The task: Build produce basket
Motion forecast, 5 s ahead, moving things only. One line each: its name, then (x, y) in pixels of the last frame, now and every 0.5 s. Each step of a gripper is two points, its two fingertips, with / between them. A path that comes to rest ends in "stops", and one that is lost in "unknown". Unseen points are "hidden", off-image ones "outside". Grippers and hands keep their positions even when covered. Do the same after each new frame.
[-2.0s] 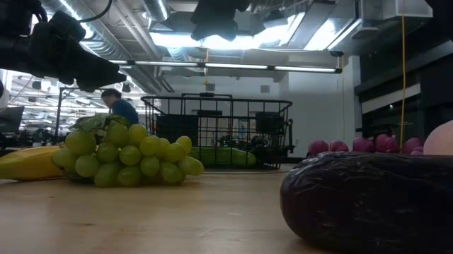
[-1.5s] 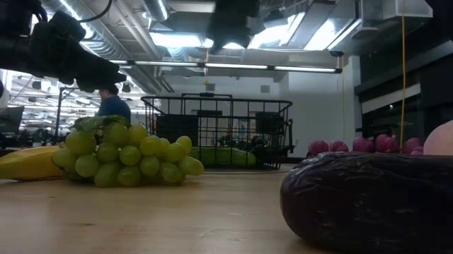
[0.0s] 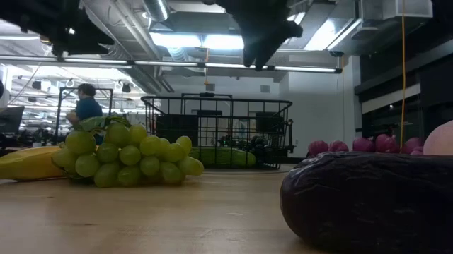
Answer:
red chili pepper: hidden hidden hidden hidden hidden hidden hidden hidden (132, 99) (158, 78) (182, 76)
robot's left gripper: (110, 49)/(116, 42) (112, 77)/(119, 73) (100, 102)/(108, 99) (93, 115)/(102, 115) (85, 124)/(101, 121) (98, 141)/(114, 138) (84, 161)/(101, 161) (93, 160)/(103, 161) (113, 134)/(118, 134) (166, 67)/(168, 65) (181, 87)/(186, 82)
robot's right gripper: (247, 67)/(257, 70) (247, 65)/(257, 69) (249, 57)/(259, 62) (250, 58)/(258, 62) (252, 58)/(259, 61) (260, 60)/(266, 63) (263, 61)/(269, 64) (264, 57)/(270, 61) (264, 53)/(270, 58) (260, 53)/(267, 57) (258, 52)/(267, 57)

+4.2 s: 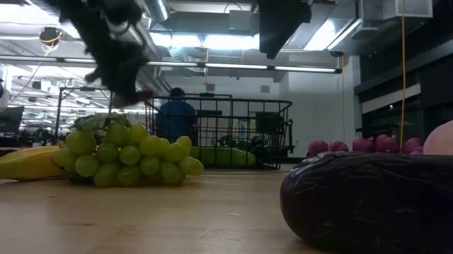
red chili pepper: (132, 99) (176, 64) (186, 83) (202, 119) (210, 138) stops
robot's left gripper: (133, 103)/(137, 102) (177, 71)/(179, 68) (186, 82)/(190, 77) (184, 85)/(190, 77) (165, 70)/(171, 61) (137, 79)/(144, 74) (135, 81)/(142, 75) (75, 91)/(89, 86) (53, 105)/(58, 99) (63, 134)/(57, 136) (72, 138)/(56, 142)
robot's right gripper: (264, 53)/(270, 58) (259, 53)/(267, 57) (258, 51)/(266, 56) (257, 51)/(266, 56) (260, 48)/(268, 54) (259, 45)/(265, 49) (255, 52)/(261, 54) (256, 52)/(260, 53) (256, 52)/(260, 53) (252, 50)/(256, 52) (251, 50)/(256, 52)

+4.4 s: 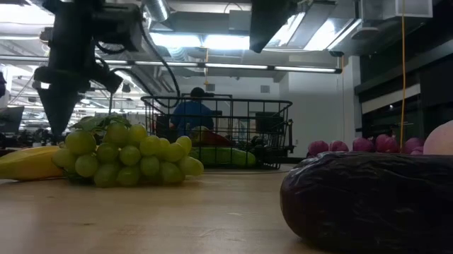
orange carrot: hidden hidden hidden hidden hidden hidden hidden hidden (44, 139) (64, 107) (143, 61)
robot's left gripper: (62, 131)/(60, 134) (70, 138)/(55, 142) (94, 120)/(81, 126) (72, 112)/(42, 114) (77, 126)/(49, 133) (74, 141)/(48, 147) (65, 156)/(36, 160) (54, 158)/(40, 160) (54, 142)/(44, 142) (70, 109)/(60, 108) (177, 35)/(174, 35)

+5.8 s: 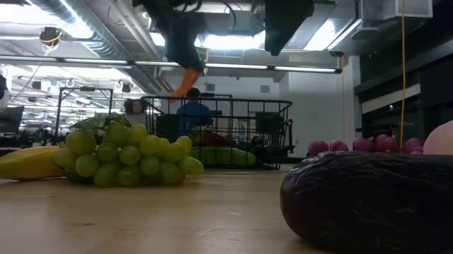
purple grape bunch: (368, 149) (368, 149) (368, 149) (368, 149) (368, 149) (368, 149) (368, 149) (368, 149) (368, 149) (366, 151) (358, 144)
robot's left gripper: (198, 75)/(201, 72) (194, 80)/(198, 76) (167, 66)/(171, 63) (162, 64)/(166, 62) (159, 65)/(163, 63) stops
robot's right gripper: (269, 52)/(274, 55) (277, 50)/(283, 53) (258, 45)/(266, 50) (271, 53)/(280, 51) (280, 61)/(288, 58) (338, 79)/(350, 77) (391, 120)/(405, 114) (366, 129)/(383, 124) (377, 145)/(403, 136) (370, 160)/(394, 156) (373, 161)/(387, 158)

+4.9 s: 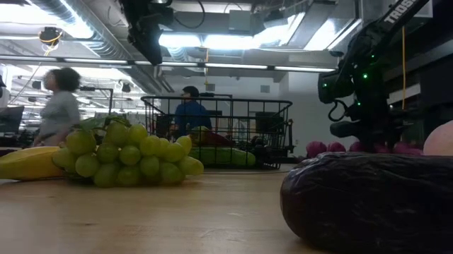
purple grape bunch: (365, 152) (330, 111) (295, 71) (259, 60) (222, 68) (215, 86) (217, 107) (218, 127) stops
robot's left gripper: (156, 66)/(161, 65) (147, 62)/(152, 66) (146, 61)/(151, 65) (135, 51)/(141, 57) stops
robot's right gripper: (372, 161)/(388, 158) (369, 141)/(380, 138) (319, 67)/(329, 68) (265, 50)/(273, 55) (237, 68)/(245, 73) (228, 74)/(236, 80) (239, 86)/(249, 93) (233, 82)/(252, 94) (236, 62)/(253, 77) (257, 61)/(275, 75) (309, 84)/(331, 91)

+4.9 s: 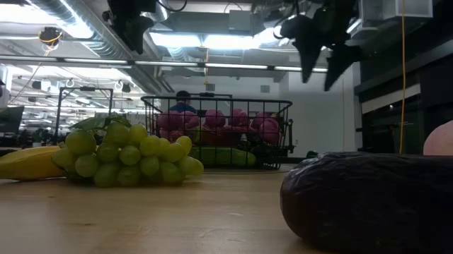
green grape bunch: (127, 152) (127, 152) (127, 152) (127, 152) (127, 152) (127, 152) (127, 152) (127, 152) (127, 152) (132, 152) (141, 149)
yellow banana: (35, 164) (35, 164) (35, 164) (35, 164) (35, 164) (35, 164) (35, 164) (35, 164) (35, 164) (39, 163) (47, 162)
robot's right gripper: (303, 83)/(324, 91) (320, 79)/(342, 86) (325, 74)/(346, 83) (338, 66)/(358, 80) (375, 73)/(401, 86) (409, 78)/(440, 89) (449, 109)/outside (243, 102)/(256, 116) (151, 123)/(165, 132) (129, 181)/(158, 181) (147, 158)/(166, 162)

